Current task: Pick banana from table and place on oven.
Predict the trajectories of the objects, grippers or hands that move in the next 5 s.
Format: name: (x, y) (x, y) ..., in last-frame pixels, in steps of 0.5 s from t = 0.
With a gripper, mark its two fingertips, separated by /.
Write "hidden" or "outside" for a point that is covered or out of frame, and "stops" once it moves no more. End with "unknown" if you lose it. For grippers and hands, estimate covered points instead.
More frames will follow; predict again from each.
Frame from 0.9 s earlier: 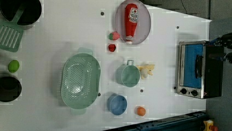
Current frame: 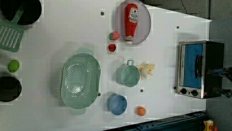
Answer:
yellow plush peeled banana: (146, 71) (146, 71) (146, 71) (145, 72) (144, 71) (147, 68) (175, 62) (221, 63) (226, 70) (215, 75) (215, 74)
black two-finger gripper: (206, 72)/(213, 89) (173, 73)/(182, 86) (150, 69)/(159, 81) (140, 66)/(149, 77) (141, 67)/(147, 75) (144, 65)/(151, 72) (170, 59)/(179, 66) outside (220, 70)/(228, 76) (213, 71)/(222, 77) (216, 63)/(224, 74)

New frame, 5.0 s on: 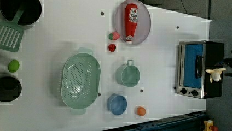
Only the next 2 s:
black two-finger gripper: (216, 64)/(224, 75) (216, 57)/(225, 68) (216, 55)/(224, 71) (220, 64)/(228, 78) (222, 69)/(227, 88)

